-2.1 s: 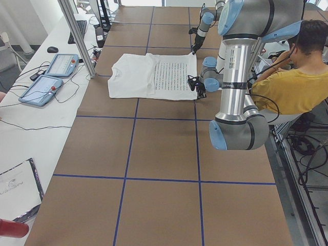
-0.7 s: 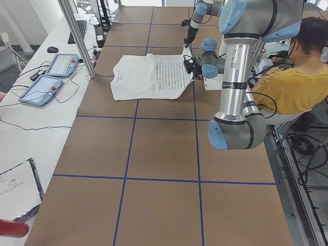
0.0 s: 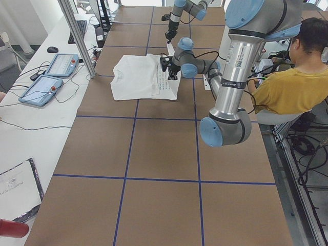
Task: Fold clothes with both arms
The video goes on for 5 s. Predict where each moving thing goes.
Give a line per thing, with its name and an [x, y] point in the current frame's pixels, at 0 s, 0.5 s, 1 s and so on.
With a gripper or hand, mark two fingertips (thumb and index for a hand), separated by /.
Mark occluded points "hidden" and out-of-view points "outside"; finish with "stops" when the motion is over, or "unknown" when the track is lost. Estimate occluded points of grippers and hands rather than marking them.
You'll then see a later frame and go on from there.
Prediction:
white printed T-shirt: [145, 76] [141, 76] [138, 76] stops
robot's left gripper: [159, 82]/[159, 81] [141, 86]/[141, 85] [132, 85]/[132, 85] [129, 89]/[129, 89] [132, 80]/[132, 80] [131, 79]/[131, 79] [127, 84]/[127, 84] [121, 88]/[121, 88] [119, 91]/[119, 90] [118, 94]/[118, 93] [118, 95]/[118, 95]
robot's right gripper: [161, 43]/[162, 43] [147, 42]/[148, 42] [139, 45]/[140, 45] [135, 47]/[135, 46] [140, 38]/[141, 38] [141, 37]/[142, 37] [135, 43]/[135, 43] [131, 48]/[131, 47] [129, 51]/[129, 50] [129, 53]/[129, 52] [128, 54]/[129, 53]

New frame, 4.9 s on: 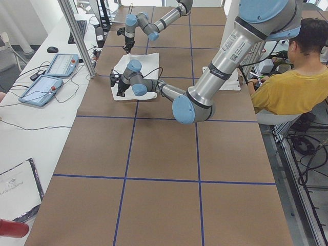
white printed T-shirt: [136, 76] [136, 77] [136, 77] [136, 77] [136, 77] [136, 77] [137, 77] [142, 75] [150, 73] [161, 70] [172, 67]
robot's left gripper: [118, 95]/[118, 95] [118, 96]/[118, 95] [115, 96]/[114, 94] [113, 95]/[113, 92] [113, 95]/[113, 93] [113, 96]/[113, 93] [113, 97]/[113, 94] [114, 94]/[114, 92] [123, 88]/[123, 85] [135, 82]/[134, 78] [152, 83]/[150, 78]
robot's right gripper: [129, 53]/[129, 53] [126, 54]/[130, 51] [128, 51]/[133, 49] [146, 52]/[153, 50] [154, 54]/[161, 53] [154, 55]/[160, 54] [157, 55]/[157, 55] [166, 53]/[166, 53] [190, 52]/[190, 52] [207, 54]/[208, 53] [188, 49]/[194, 46]

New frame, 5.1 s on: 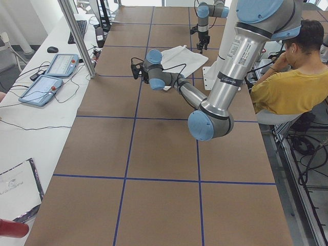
white printed T-shirt: [174, 66] [172, 66] [171, 66] [170, 67] [165, 70] [157, 74] [151, 77] stops
robot's left gripper: [154, 83]/[152, 79] [168, 89]/[165, 84] [169, 90]/[166, 86] [166, 90]/[166, 90] [141, 88]/[141, 87] [119, 86]/[119, 86] [118, 84]/[117, 81] [124, 85]/[123, 81] [127, 86]/[126, 82] stops
robot's right gripper: [184, 48]/[192, 45] [164, 45]/[172, 42] [162, 45]/[170, 43] [162, 45]/[170, 43] [162, 45]/[170, 43] [162, 45]/[170, 43] [161, 50]/[169, 47] [171, 61]/[175, 55] [179, 66]/[178, 58] [181, 67]/[178, 59] [180, 70]/[177, 61]

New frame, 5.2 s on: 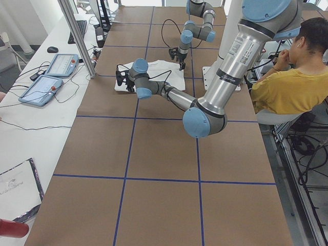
person's left hand: [290, 55]/[289, 50] [290, 55]/[290, 50] [291, 55]/[291, 50] [292, 58]/[293, 54] [294, 62]/[296, 58] outside outside outside outside outside outside
robot's right gripper: [181, 70]/[177, 62] [180, 68]/[177, 60] [179, 62]/[176, 54] [178, 62]/[178, 54] [177, 66]/[184, 62] [176, 67]/[184, 65] [175, 67]/[184, 66] [176, 68]/[184, 67] [176, 68]/[182, 67] [177, 68]/[179, 68] [179, 66]/[179, 66]

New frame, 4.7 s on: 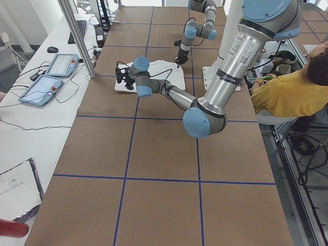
white printed T-shirt: [151, 77] [151, 77] [152, 77] [152, 77] [152, 77] [152, 77] [153, 77] [157, 75] [161, 74] [159, 74] [155, 75]
robot's left gripper: [126, 86]/[125, 82] [131, 84]/[130, 80] [153, 84]/[152, 80] [177, 88]/[175, 84] [185, 91]/[183, 87] [187, 92]/[184, 88] [187, 90]/[186, 89] [186, 85]/[186, 85] [193, 72]/[193, 72] [187, 61]/[187, 61] [166, 63]/[166, 63]
robot's right gripper: [178, 68]/[179, 68] [180, 66]/[180, 66] [181, 66]/[182, 66] [181, 66]/[182, 65] [182, 65]/[182, 65] [182, 65]/[182, 65] [182, 65]/[182, 65] [182, 64]/[182, 64] [187, 58]/[187, 58] [180, 51]/[181, 51] [164, 50]/[165, 50]

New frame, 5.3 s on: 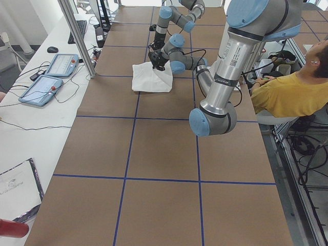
robot's left gripper: [154, 68]/[154, 68] [142, 74]/[142, 74] [135, 78]/[135, 78] [132, 82]/[132, 82] [125, 89]/[124, 84] [122, 95]/[122, 90] [114, 117]/[118, 109] [112, 143]/[121, 129] [112, 150]/[121, 135] [112, 164]/[121, 148] [118, 173]/[125, 155]
robot's right gripper: [156, 55]/[156, 55] [146, 59]/[146, 59] [140, 63]/[140, 63] [135, 65]/[139, 64] [128, 55]/[136, 52] [129, 43]/[135, 40] [135, 25]/[138, 21] [146, 16]/[147, 12] [151, 14]/[152, 10] [153, 14]/[153, 10] [157, 13]/[158, 9]

